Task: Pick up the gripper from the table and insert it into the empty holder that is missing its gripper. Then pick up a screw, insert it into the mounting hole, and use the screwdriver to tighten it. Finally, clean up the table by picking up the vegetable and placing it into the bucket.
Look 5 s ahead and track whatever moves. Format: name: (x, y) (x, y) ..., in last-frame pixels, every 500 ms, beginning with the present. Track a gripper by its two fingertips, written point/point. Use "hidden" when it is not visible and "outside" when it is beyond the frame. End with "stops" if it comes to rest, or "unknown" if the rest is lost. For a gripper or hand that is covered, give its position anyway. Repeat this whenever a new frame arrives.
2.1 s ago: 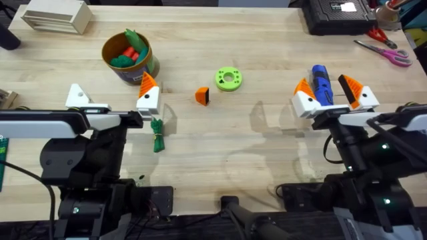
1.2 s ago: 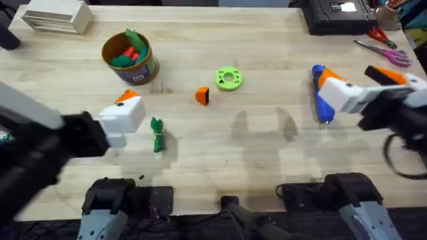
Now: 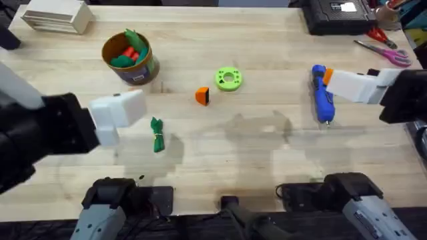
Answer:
left gripper: (120, 130)/(143, 95) (136, 104)/(177, 98) (151, 78)/(210, 102) (162, 87)/(218, 115) stops
right gripper: (326, 73)/(368, 72) (326, 73)/(368, 72) (326, 73)/(368, 72) (326, 73)/(368, 72) (326, 73)/(368, 72) (326, 73)/(368, 72) (298, 67)/(335, 63) (209, 95)/(223, 91) (204, 94)/(217, 96) (200, 93)/(211, 100) (198, 93)/(207, 103)

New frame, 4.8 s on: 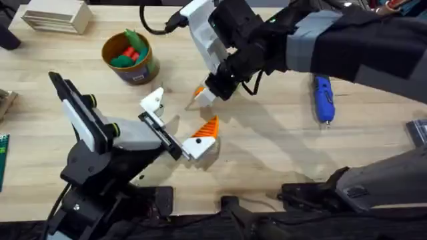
orange gripper fingertip: (202, 96) (202, 96) (203, 97) (246, 69) (250, 59) (209, 82) (185, 98) (177, 97) (175, 98) stops
right gripper: (197, 93)/(207, 103) (199, 95)/(205, 101) (201, 95)/(206, 99) (247, 63)/(251, 68) (255, 54)/(257, 59) (216, 77)/(218, 83) (196, 88)/(199, 96) (188, 86)/(191, 95) (183, 86)/(186, 96) (178, 88)/(182, 97) (177, 87)/(181, 97)

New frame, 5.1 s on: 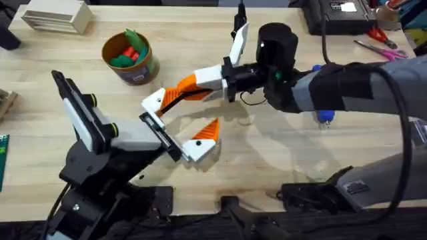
orange gripper fingertip: (172, 99) (176, 101) (177, 101) (176, 102) (173, 100) (166, 98) (165, 96) (163, 92) (155, 91) (155, 91) (161, 94)
left gripper: (164, 88)/(219, 117) (170, 90)/(222, 124) (171, 91)/(223, 125) (171, 91)/(223, 125) (167, 90)/(221, 120) (161, 88)/(217, 114) (159, 88)/(216, 113) (156, 87)/(213, 110) (147, 86)/(206, 101) (147, 86)/(206, 101) (154, 87)/(211, 107)
right gripper: (177, 87)/(181, 97) (177, 83)/(188, 97) (179, 82)/(190, 98) (182, 93)/(186, 100) (177, 91)/(182, 99) (169, 88)/(174, 96) (169, 85)/(174, 93) (167, 79)/(171, 87) (155, 78)/(159, 85) (155, 79)/(159, 86) (162, 78)/(167, 86)

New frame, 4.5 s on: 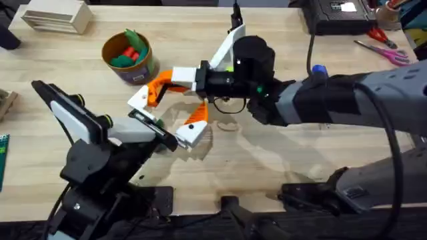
orange gripper fingertip: (155, 91) (161, 94) (168, 97) (174, 100) (182, 104) (187, 108) (188, 110) (187, 111) (186, 111) (185, 111) (179, 107)
left gripper: (147, 86)/(206, 101) (154, 87)/(211, 107) (161, 89)/(216, 114) (168, 90)/(221, 121) (177, 94)/(226, 132) (183, 97)/(229, 141) (185, 99)/(230, 144) (185, 99)/(230, 145) (185, 99)/(230, 145) (184, 99)/(230, 143) (178, 95)/(226, 134)
right gripper: (155, 79)/(159, 86) (162, 78)/(167, 86) (169, 76)/(176, 86) (176, 75)/(184, 87) (196, 91)/(200, 98) (201, 98)/(203, 104) (199, 102)/(201, 108) (193, 110)/(195, 116) (191, 105)/(195, 111) (189, 105)/(192, 111) (182, 99)/(187, 107)

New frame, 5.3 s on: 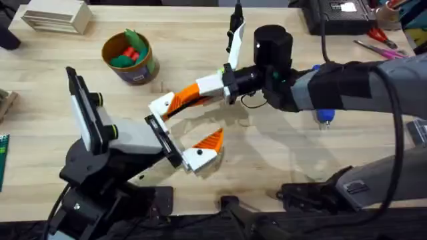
orange gripper fingertip: (175, 104) (175, 104) (181, 105) (187, 109) stops
left gripper: (173, 92)/(223, 128) (173, 92)/(223, 127) (177, 93)/(226, 133) (183, 97)/(230, 141) stops
right gripper: (177, 95)/(182, 105) (177, 95)/(182, 104) (177, 94)/(184, 103) (178, 90)/(187, 99) (188, 71)/(196, 81) (203, 52)/(216, 62) (212, 62)/(226, 72) (215, 79)/(225, 87) (217, 81)/(224, 86) (220, 75)/(225, 79) (224, 65)/(228, 68)

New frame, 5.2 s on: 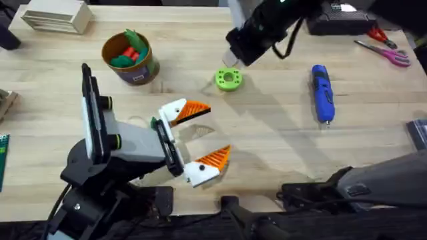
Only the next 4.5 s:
small black screw: hidden (205, 74) (176, 111) stops
right gripper: (226, 59)/(230, 63) (204, 68)/(207, 72) (174, 107)/(178, 111) (176, 107)/(180, 111) stops

